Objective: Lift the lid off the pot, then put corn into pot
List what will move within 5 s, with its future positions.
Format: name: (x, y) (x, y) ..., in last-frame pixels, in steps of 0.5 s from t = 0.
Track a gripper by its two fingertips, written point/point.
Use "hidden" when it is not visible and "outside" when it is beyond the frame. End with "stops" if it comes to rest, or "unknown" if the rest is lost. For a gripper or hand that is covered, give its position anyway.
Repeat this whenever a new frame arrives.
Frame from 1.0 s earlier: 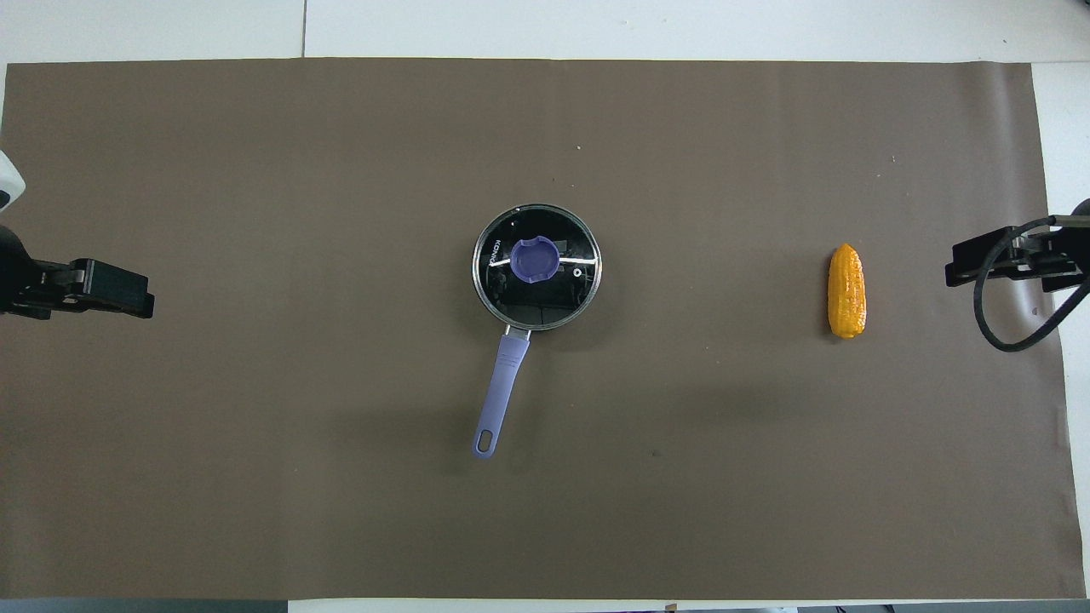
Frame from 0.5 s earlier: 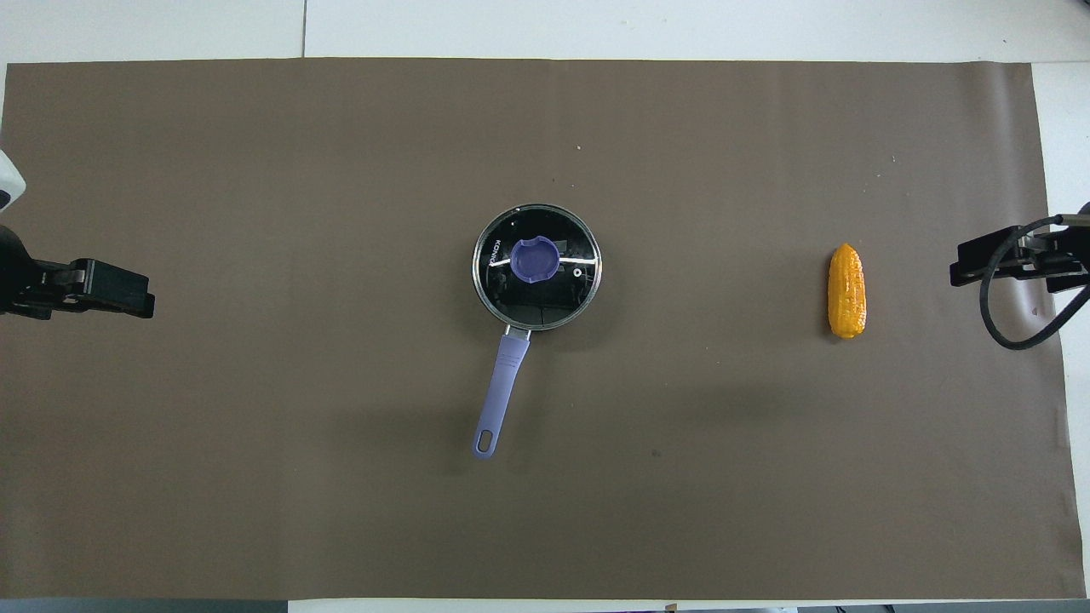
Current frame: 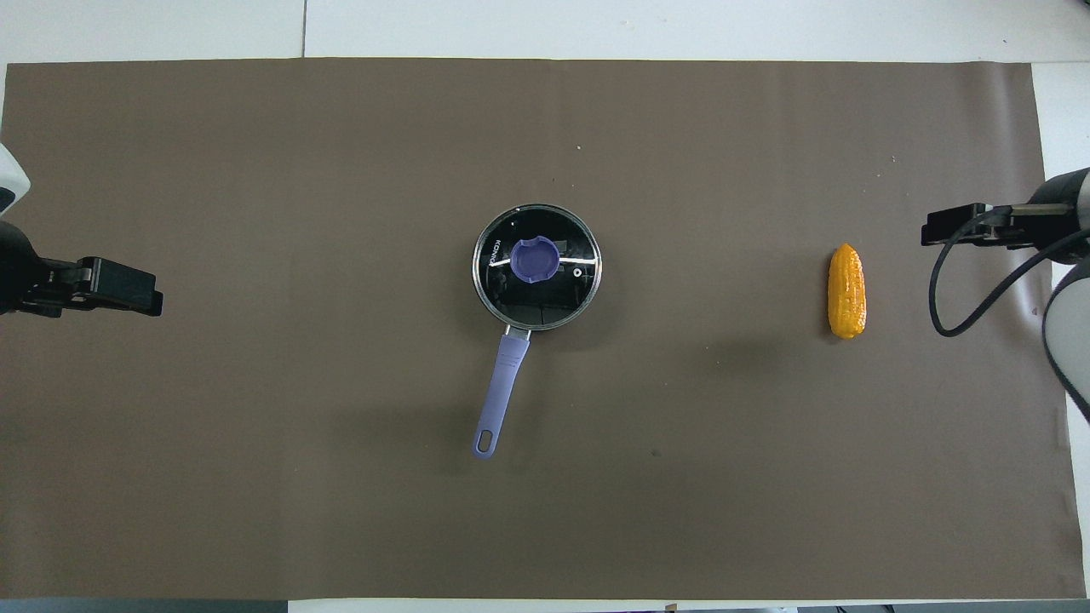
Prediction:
glass lid with purple knob: (536, 267) (536, 267) (536, 267) (536, 267) (536, 267) (536, 267) (536, 267) (536, 267) (536, 267) (536, 267) (499, 255)
yellow corn cob: (846, 291) (846, 291) (846, 291) (843, 291) (851, 274) (840, 269) (840, 269) (840, 269) (837, 269) (836, 269) (818, 262)
robot's left gripper: (152, 302)/(57, 305) (367, 265)/(283, 277) (522, 231)/(451, 247) (561, 232)/(495, 248) (561, 238)/(495, 250) (571, 248)/(505, 258) (572, 252)/(505, 261) (564, 260)/(507, 268) (557, 262)/(510, 269) (558, 261)/(511, 269) (547, 248)/(496, 258)
robot's right gripper: (1006, 239)/(926, 236) (894, 279)/(835, 277) (875, 295)/(822, 296) (855, 298)/(830, 298) (867, 279)/(840, 280) (854, 274)/(827, 276) (854, 274)/(827, 275) (854, 274)/(827, 275) (851, 274)/(824, 275) (851, 274)/(824, 275) (836, 273)/(809, 274)

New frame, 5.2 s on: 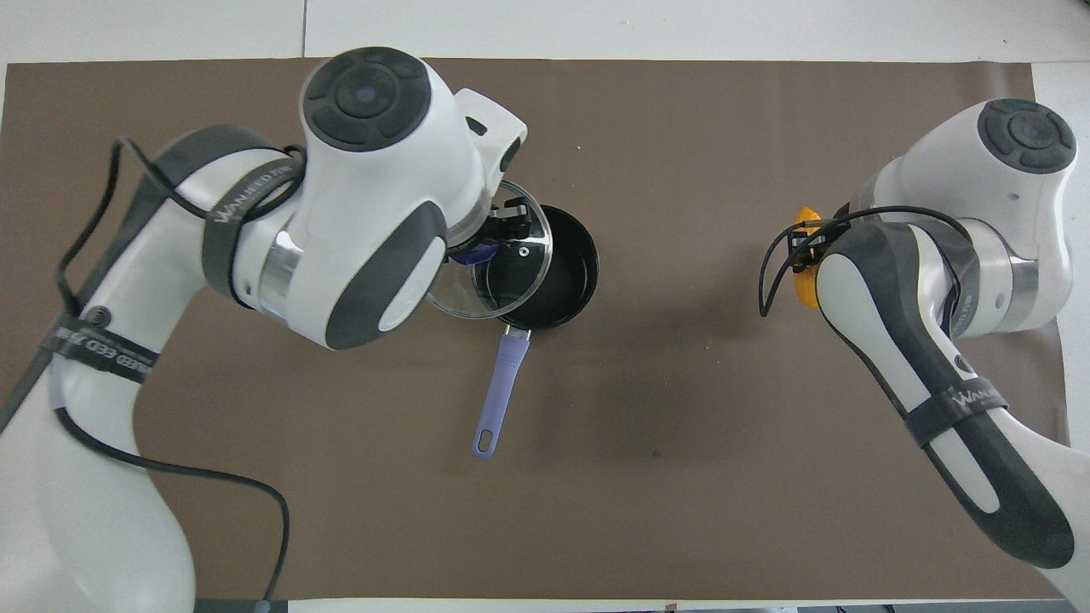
glass lid with purple knob: (484, 250) (210, 221) (158, 265) (183, 290) stops
yellow corn cob: (811, 259) (684, 221) (516, 269) (527, 278) (534, 279) stops
robot's left gripper: (500, 240)/(447, 251) (206, 214)/(151, 217) (157, 265)/(112, 267) (181, 288)/(138, 289) (186, 292)/(144, 293) (183, 270)/(120, 270) (161, 245)/(82, 244) (108, 301)/(14, 302) (131, 301)/(37, 304) (134, 285)/(39, 287) (134, 285)/(39, 287)
robot's right gripper: (825, 265)/(797, 265) (698, 228)/(667, 224) (536, 269)/(508, 266) (547, 274)/(521, 271) (583, 265)/(528, 260) (822, 207)/(738, 201) (1041, 250)/(942, 250) (1072, 263)/(977, 266) (1072, 263)/(979, 273) (1075, 263)/(982, 273) (1088, 265)/(994, 273)

